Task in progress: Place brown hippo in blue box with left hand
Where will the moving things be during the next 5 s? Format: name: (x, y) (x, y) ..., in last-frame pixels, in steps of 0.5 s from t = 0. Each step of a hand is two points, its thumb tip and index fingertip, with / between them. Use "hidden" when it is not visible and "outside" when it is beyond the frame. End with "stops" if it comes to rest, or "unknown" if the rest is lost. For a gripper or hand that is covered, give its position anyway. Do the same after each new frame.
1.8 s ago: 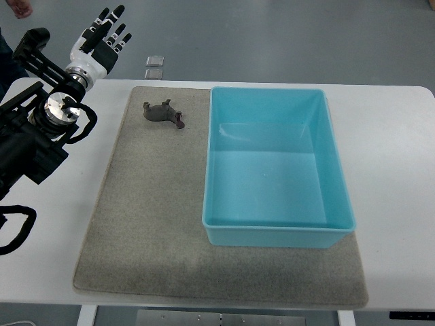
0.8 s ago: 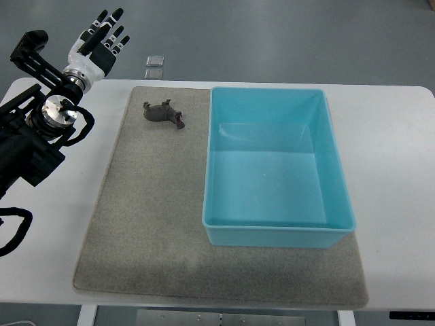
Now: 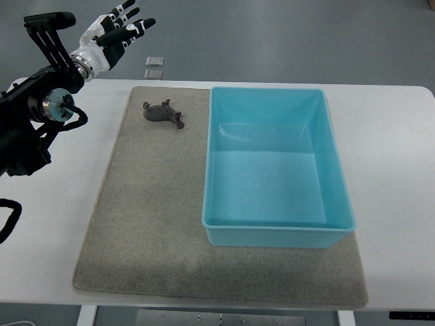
brown toy hippo: (163, 113) (163, 113) (163, 113) (163, 113) (163, 113) (158, 118) (154, 125) (152, 133) (151, 136) stops
left robot hand: (154, 21)/(133, 1) (172, 73)/(166, 31) (169, 106)/(179, 59) (159, 128)/(178, 85) (156, 135)/(178, 94) (156, 139)/(178, 103) (159, 140)/(175, 117) (162, 133)/(169, 127) (162, 128)/(171, 121) (159, 137)/(177, 115) (155, 148)/(177, 120)

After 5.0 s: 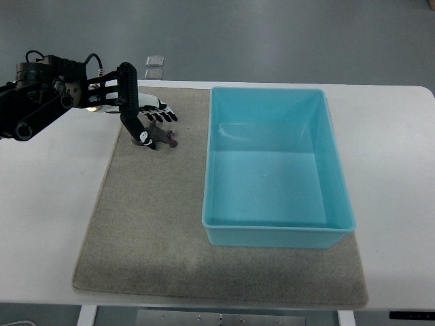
brown toy hippo: (153, 137) (151, 138) (146, 143) (158, 126) (189, 114) (222, 110) (251, 134) (261, 154) (268, 160) stops
left robot hand: (155, 148)/(177, 120) (159, 147)/(172, 135) (161, 143)/(167, 138) (173, 126)/(180, 121) (204, 113)/(212, 108) (237, 109)/(246, 103) (263, 131)/(277, 122) (261, 141)/(287, 121) (237, 126)/(263, 92) (188, 82)/(200, 38) (150, 36)/(134, 2)

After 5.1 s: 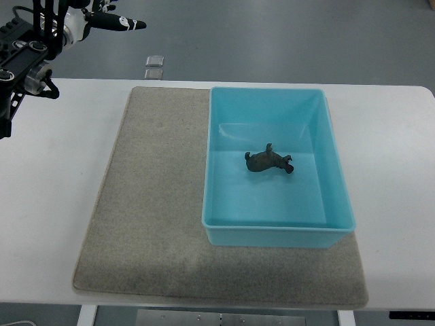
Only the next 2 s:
left robot hand: (145, 25)/(118, 0) (130, 15)/(102, 0) (133, 12)/(115, 6) (136, 7)/(123, 5) (135, 4)/(122, 2)

